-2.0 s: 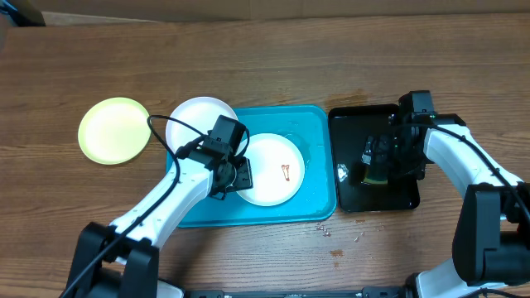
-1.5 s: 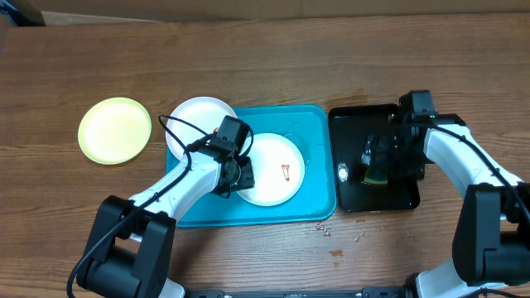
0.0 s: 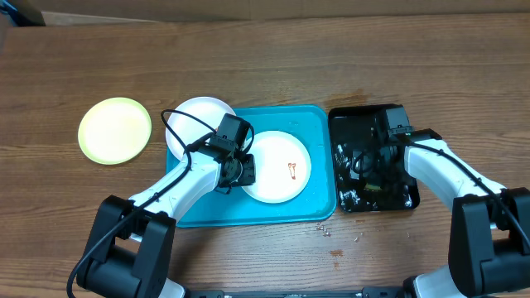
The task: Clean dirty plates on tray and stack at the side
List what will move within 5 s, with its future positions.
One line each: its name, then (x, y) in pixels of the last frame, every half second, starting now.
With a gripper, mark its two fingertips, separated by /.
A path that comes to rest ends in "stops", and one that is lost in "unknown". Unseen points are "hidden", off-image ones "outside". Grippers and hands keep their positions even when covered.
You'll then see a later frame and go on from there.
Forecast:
robot's left gripper: (236, 176)/(248, 175) (235, 176)/(248, 175) (235, 176)/(249, 175) (235, 176)/(249, 175) (234, 176)/(249, 175) (233, 176)/(248, 174) (235, 176)/(243, 176) (235, 177)/(241, 176) (233, 170)/(248, 169) (237, 179)/(237, 179) (233, 179)/(242, 177)
robot's right gripper: (356, 170)/(393, 175) (368, 161)/(376, 162) (364, 152)/(377, 154) (371, 168)/(378, 169) (362, 161)/(385, 164) (363, 156)/(383, 159) (376, 169)/(376, 169) (386, 161)/(386, 161) (381, 162)/(382, 162) stops

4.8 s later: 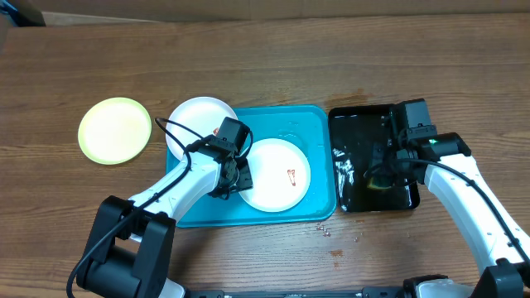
green and yellow sponge: (380, 177) (378, 175) (376, 173) (374, 172) (375, 169) (380, 166) (331, 143) (295, 168) (293, 169) (294, 170) (295, 173)
robot's left gripper: (226, 186)/(245, 181) (236, 181)/(236, 181) (234, 178)/(238, 177) (226, 185)/(242, 180) (235, 179)/(236, 179) stops
robot's right gripper: (379, 163)/(380, 163) (379, 163)/(379, 163) (373, 160)/(374, 160) (372, 159)/(372, 159) (373, 153)/(374, 153) (380, 154)/(380, 154) (325, 139)/(325, 139) (292, 160)/(292, 160) (291, 163)/(305, 156) (292, 163)/(303, 158) (299, 166)/(301, 165)

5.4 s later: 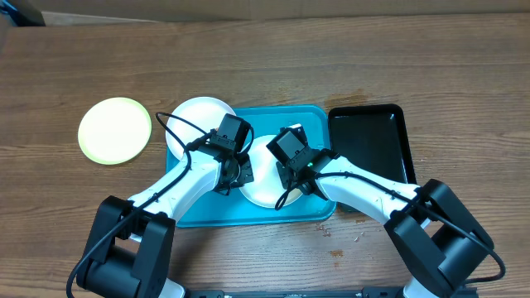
green and yellow sponge: (295, 175) (286, 173) (285, 142) (287, 144) (285, 155) (278, 160) (270, 162) (264, 165) (263, 165) (263, 165) (267, 164)
robot's right gripper: (296, 166)/(296, 166) (283, 168)/(283, 168) (280, 143)/(280, 143) (290, 143)/(290, 143) (287, 157)/(287, 157) (275, 165)/(275, 165) (267, 166)/(267, 166) (266, 163)/(266, 163) (264, 164)/(264, 164) (265, 164)/(265, 164) (273, 162)/(273, 162)

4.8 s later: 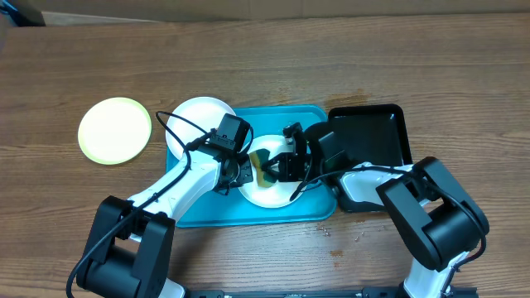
white plate: (273, 171) (274, 172) (274, 173) (274, 166) (275, 144) (277, 122) (326, 105) (354, 90) (371, 96) (371, 97) (339, 84)
green and yellow sponge: (263, 168) (275, 158) (315, 151) (364, 152) (369, 162) (374, 173) stops
robot's left gripper: (235, 178)/(235, 178) (236, 178)/(236, 178) (236, 178)/(236, 178) (236, 173)/(237, 173) (239, 151)/(239, 151) (238, 124)/(238, 124) (284, 98)/(284, 98) (310, 78)/(310, 78) (347, 83)/(347, 83) (355, 79)/(355, 79) (326, 83)/(326, 83)
robot's right gripper: (266, 166)/(266, 166) (282, 160)/(282, 160) (306, 143)/(306, 143) (377, 161)/(377, 161) (371, 170)/(381, 172) (379, 136)/(404, 144) (452, 117)/(488, 143) stops

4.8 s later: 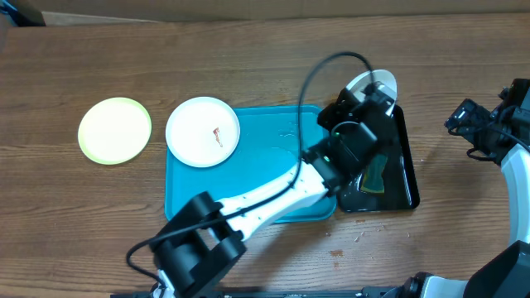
white plate: (369, 95) (293, 66) (101, 104) (110, 129) stops
pinkish white plate with red smear: (203, 132) (203, 132) (203, 132) (203, 132) (203, 132) (203, 132) (203, 132) (207, 131) (231, 142) (254, 152) (256, 152)
robot's left gripper: (343, 89)/(343, 90) (237, 62)/(237, 62) (75, 127)/(75, 127) (80, 149)/(80, 149) (102, 154)/(113, 135) (165, 130)/(184, 123) (156, 123)/(170, 119) (168, 135)/(173, 134) (196, 152)/(197, 152) (215, 158)/(235, 156) (219, 154)/(222, 154)

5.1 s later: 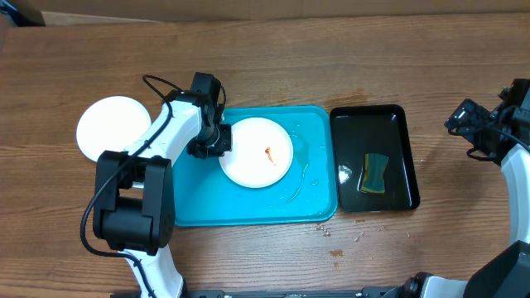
robot's right gripper: (455, 118)/(490, 144) (444, 114)/(477, 139) (361, 156)/(397, 168) (359, 177)/(394, 182) (369, 183)/(382, 185) (359, 161)/(388, 166) (373, 162)/(373, 162) (363, 154)/(381, 157) (358, 153)/(388, 157) (373, 180)/(374, 180) (378, 164)/(378, 164)

